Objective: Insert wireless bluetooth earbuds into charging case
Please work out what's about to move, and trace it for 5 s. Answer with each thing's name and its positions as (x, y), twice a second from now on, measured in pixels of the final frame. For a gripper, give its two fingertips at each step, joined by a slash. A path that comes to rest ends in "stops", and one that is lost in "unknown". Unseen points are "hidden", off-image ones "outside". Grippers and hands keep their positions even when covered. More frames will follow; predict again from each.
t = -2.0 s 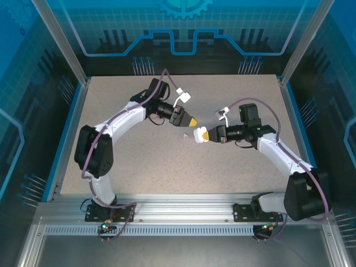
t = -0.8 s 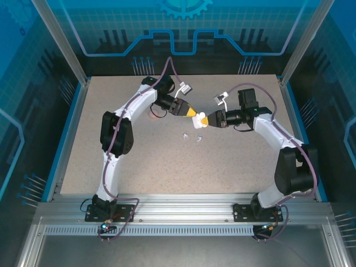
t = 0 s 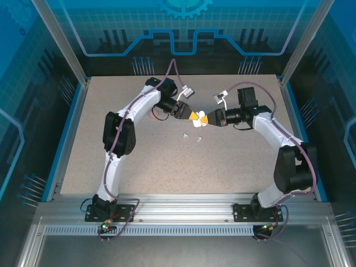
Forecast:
white earbud charging case: (200, 119) (200, 119) (197, 118) (192, 116) (189, 117) (189, 115) (189, 113) (190, 112) (190, 111) (194, 111) (194, 113)
robot's left gripper: (199, 121)/(198, 122) (199, 121)/(198, 121) (197, 120)/(198, 121) (189, 112)/(191, 114) (188, 112)/(190, 115) (186, 112)/(189, 114) (187, 112)/(190, 114) (187, 112)/(189, 114) (181, 108)/(193, 120) (176, 100)/(187, 112) (185, 115)/(191, 123)
robot's right gripper: (202, 120)/(203, 120) (202, 117)/(204, 118) (209, 105)/(215, 107) (216, 116)/(224, 122) (207, 113)/(213, 113) (198, 113)/(202, 111) (195, 110)/(198, 110) (195, 109)/(195, 109) (197, 107)/(197, 107) (202, 106)/(202, 106) (202, 107)/(202, 107)

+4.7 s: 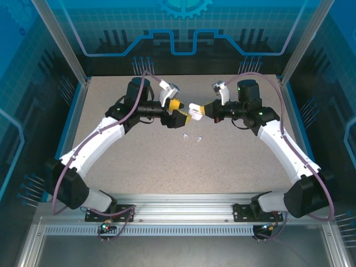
white earbud charging case: (196, 112) (193, 114) (192, 114) (191, 114) (187, 118) (181, 120) (173, 108) (164, 98) (156, 93) (154, 92) (153, 91)
robot's left gripper: (183, 105)/(191, 116) (188, 115)/(192, 123) (192, 116)/(195, 122) (193, 117)/(195, 119) (193, 117)/(194, 119) (183, 119)/(185, 123) (176, 105)/(179, 109) (162, 94)/(167, 96) (156, 90)/(160, 92) (153, 90)/(158, 91) (153, 89)/(158, 91)
robot's right gripper: (203, 106)/(203, 106) (200, 108)/(200, 108) (198, 109)/(198, 109) (199, 109)/(199, 109) (199, 108)/(199, 108) (208, 99)/(219, 98) (205, 117)/(217, 119) (188, 124)/(199, 126) (183, 131)/(193, 133) (183, 132)/(192, 134) (183, 132)/(190, 134)

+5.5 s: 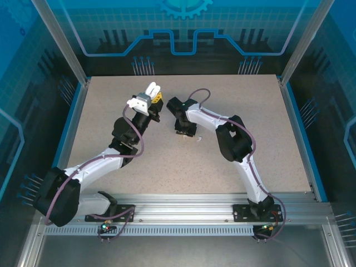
white earbud charging case: (152, 91) (152, 91) (152, 91) (153, 92) (153, 92) (153, 92) (155, 93) (158, 94) (163, 95) (169, 96) (174, 97)
white wireless earbud: (185, 136) (184, 136) (184, 136) (184, 136) (184, 136) (184, 136) hidden hidden hidden hidden (174, 95)
robot's left gripper: (153, 89)/(157, 91) (153, 89)/(157, 91) (153, 90)/(157, 91) (153, 90)/(158, 91) (153, 90)/(158, 92) (153, 90)/(158, 92) (154, 91)/(158, 92) (158, 92)/(162, 94) (164, 91)/(168, 94) (173, 93)/(177, 96) (178, 95)/(182, 98)
robot's right gripper: (184, 132)/(189, 134) (185, 132)/(188, 133) (183, 132)/(189, 134) (182, 135)/(188, 137) (183, 133)/(189, 135) (183, 133)/(188, 135) (185, 133)/(188, 134) (189, 116)/(192, 117) (202, 80)/(206, 82) (192, 79)/(195, 79) (182, 85)/(185, 85)

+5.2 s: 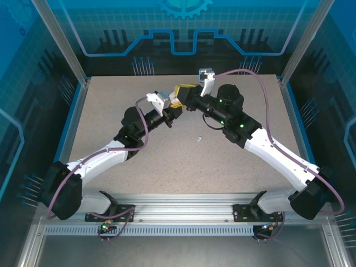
white earbud charging case: (176, 97) (177, 98) (178, 99) (178, 99) (179, 100) (179, 101) (179, 101) (179, 102) (179, 102) (179, 102) (178, 105)
robot's left gripper: (179, 95)/(183, 99) (180, 96)/(183, 99) (181, 97)/(184, 101) (181, 98)/(184, 101) (181, 99)/(184, 102) (181, 100)/(185, 103) (181, 100)/(185, 103) (181, 101)/(185, 104) (181, 101)/(184, 104) (180, 101)/(184, 104) (181, 103)/(184, 107)
robot's right gripper: (179, 85)/(182, 84) (175, 89)/(178, 89) (177, 93)/(180, 93) (177, 95)/(180, 94) (178, 97)/(181, 96) (180, 98)/(182, 98) (178, 97)/(181, 96) (178, 99)/(181, 98) (176, 99)/(182, 97) (175, 94)/(184, 93) (189, 89)/(200, 90)

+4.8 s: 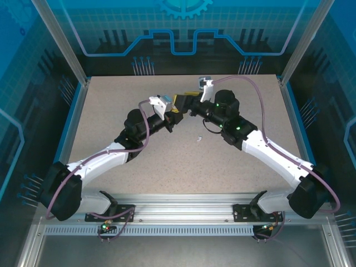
white earbud charging case: (179, 103) (177, 108) (172, 107) (169, 107) stops
white wireless earbud: hidden (175, 112) (169, 110) (167, 111) stops
robot's left gripper: (180, 102)/(184, 105) (179, 107)/(183, 110) (173, 105)/(177, 108) (169, 106)/(173, 109) stops
robot's right gripper: (177, 93)/(187, 92) (211, 95)/(223, 100) (204, 133)/(216, 137) (195, 132)/(206, 136) (198, 134)/(207, 137) (199, 136)/(207, 139) (199, 136)/(207, 140) (199, 136)/(206, 139) (201, 135)/(205, 138) (198, 135)/(203, 135) (191, 129)/(200, 129)

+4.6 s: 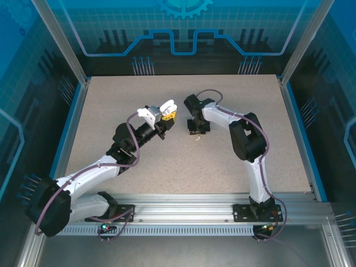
robot's right gripper: (195, 132)/(199, 132) (192, 130)/(202, 131) (196, 130)/(204, 135) (196, 132)/(203, 137) (197, 134)/(203, 138) (198, 134)/(203, 138) (199, 135)/(203, 137) (203, 132)/(206, 133) (206, 104)/(210, 105) (194, 118)/(198, 117) (193, 143)/(196, 141)

